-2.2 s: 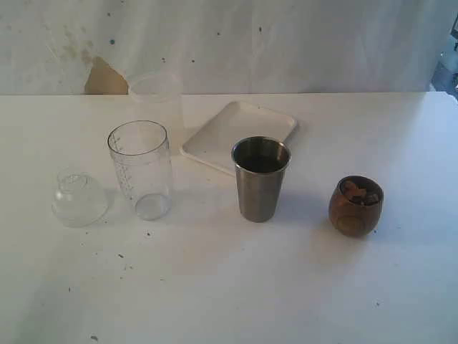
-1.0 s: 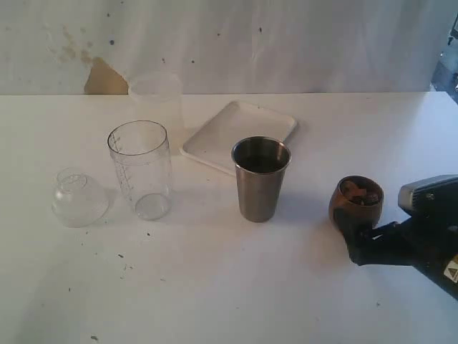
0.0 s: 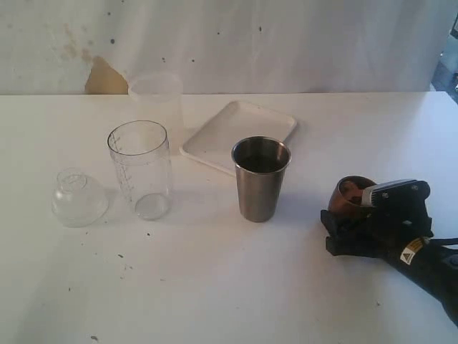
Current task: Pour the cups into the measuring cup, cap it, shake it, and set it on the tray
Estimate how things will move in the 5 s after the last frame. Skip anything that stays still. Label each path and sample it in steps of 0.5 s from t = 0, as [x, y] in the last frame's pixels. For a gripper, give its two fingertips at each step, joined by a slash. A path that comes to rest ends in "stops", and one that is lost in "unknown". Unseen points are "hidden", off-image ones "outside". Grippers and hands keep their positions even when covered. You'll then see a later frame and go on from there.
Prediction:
brown wooden cup: [355, 206] [356, 155] [336, 87] [233, 53] [181, 76] [170, 82] [162, 84] [153, 92] [146, 88] [141, 84] [138, 84]
brown and gold pieces: [359, 196] [361, 145] [342, 77] hidden hidden hidden hidden hidden hidden hidden hidden
robot's right gripper: [324, 215]/[362, 204] [320, 206]/[358, 193] [305, 99]/[350, 83] [185, 63]/[228, 38] [158, 106]/[186, 66] [165, 103]/[182, 57] [161, 116]/[166, 67] [159, 112]/[155, 62] [157, 107]/[146, 57] [152, 94]/[135, 46] [156, 95]/[132, 51]

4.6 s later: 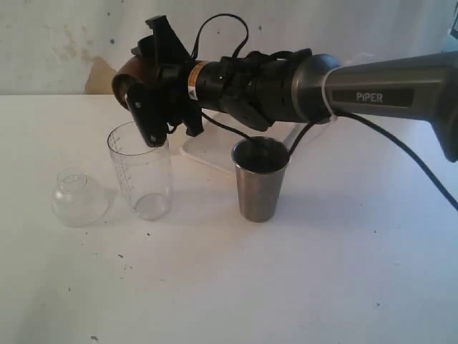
brown wooden cup: [140, 83] [138, 85] [136, 86] [135, 88] [129, 92] [126, 81] hidden [321, 26] [335, 96] [372, 98] [383, 73]
brown and gold pieces: hidden hidden [145, 185] [150, 197] stops
robot's right gripper: [154, 95]/[135, 48] [155, 95]/[130, 52] [154, 95]/[124, 55] [156, 91]/[121, 57] [145, 88]/[105, 60] [146, 86]/[110, 52] [142, 58]/[159, 5] [258, 29]/[302, 13] [312, 113]/[343, 96] [344, 127]/[380, 111] [353, 88]/[399, 74]

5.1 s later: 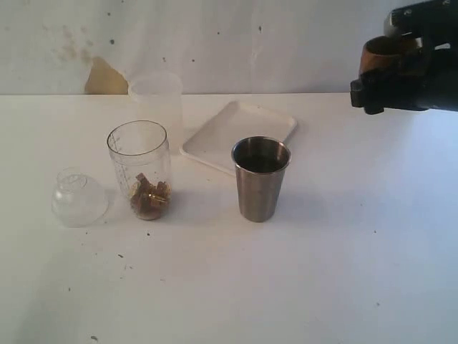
brown wooden cup: [384, 68] [386, 43] [414, 40] [392, 80] [365, 138] [366, 139] [370, 135] stops
robot's right gripper: [354, 88]/[402, 75] [349, 67]/[399, 55] [375, 60]/[436, 52] [356, 94]/[407, 93] [341, 110]/[389, 104] [335, 123]/[393, 116] [312, 87]/[374, 73] [289, 158]/[353, 137] [263, 201]/[319, 171] [236, 201]/[286, 171] [225, 191]/[273, 164]

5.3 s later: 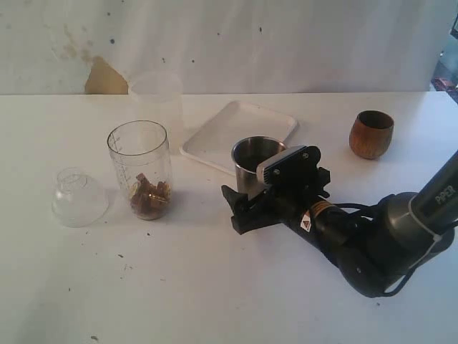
stainless steel cup: [260, 178] [260, 178] [248, 168] [219, 114] [193, 86] [189, 86] [186, 86] [185, 87] [185, 88] [183, 88] [180, 85]
robot's right gripper: [225, 191]/[273, 164] [230, 189]/[271, 166] [229, 182]/[267, 156] [198, 122]/[234, 91] [166, 104]/[202, 72] [167, 109]/[193, 67] [169, 109]/[190, 63] [172, 110]/[187, 61] [174, 111]/[184, 60] [170, 114]/[180, 66] [169, 101]/[171, 51]

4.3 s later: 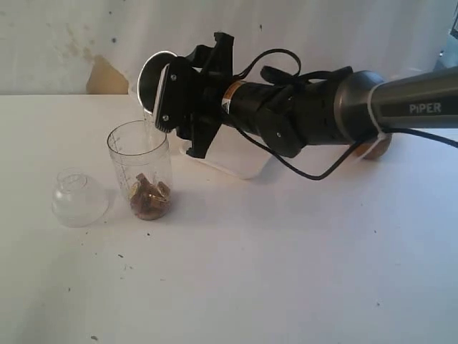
stainless steel cup: [184, 90] [181, 86] [178, 83] [176, 79] [173, 75] [187, 63] [222, 41] [297, 99] [350, 139] [370, 155] [384, 167]
brown and gold pieces: [150, 197] [149, 196] [149, 196] [148, 194] [147, 191] [147, 189] stops
robot's right gripper: [173, 112]/[183, 62] [167, 101]/[172, 51] [172, 101]/[168, 51] [169, 92]/[163, 42] [170, 87]/[160, 38] [167, 86]/[166, 34] [189, 38]/[237, 24] [277, 98]/[321, 87] [328, 136]/[371, 126] [355, 160]/[398, 151] [361, 164]/[405, 157]

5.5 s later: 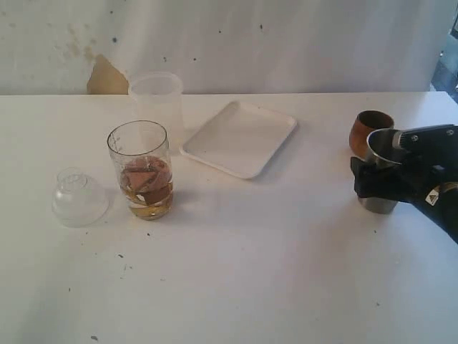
robot's right gripper: [353, 162]/[410, 152] [360, 135]/[420, 124] [395, 53]/[449, 50] outside outside outside outside outside outside stops

